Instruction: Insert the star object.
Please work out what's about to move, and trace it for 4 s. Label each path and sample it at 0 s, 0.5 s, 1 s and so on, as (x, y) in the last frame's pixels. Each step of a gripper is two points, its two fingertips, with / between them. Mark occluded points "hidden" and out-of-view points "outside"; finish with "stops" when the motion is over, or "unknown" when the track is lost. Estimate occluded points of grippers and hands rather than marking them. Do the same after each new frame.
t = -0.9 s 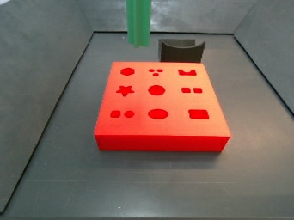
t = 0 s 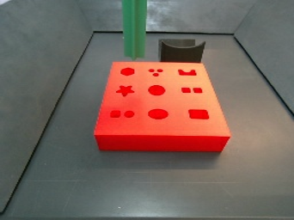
green star-shaped peg: (135, 13) (132, 23) (129, 34) (126, 45) (125, 48) (123, 51) (123, 55) (125, 58) (127, 62)
robot gripper: outside outside outside (113, 32)/(139, 29) (112, 36)/(137, 32) (110, 39)/(135, 36) (110, 42)/(135, 40) (113, 46)/(137, 43) (116, 50)/(140, 47)

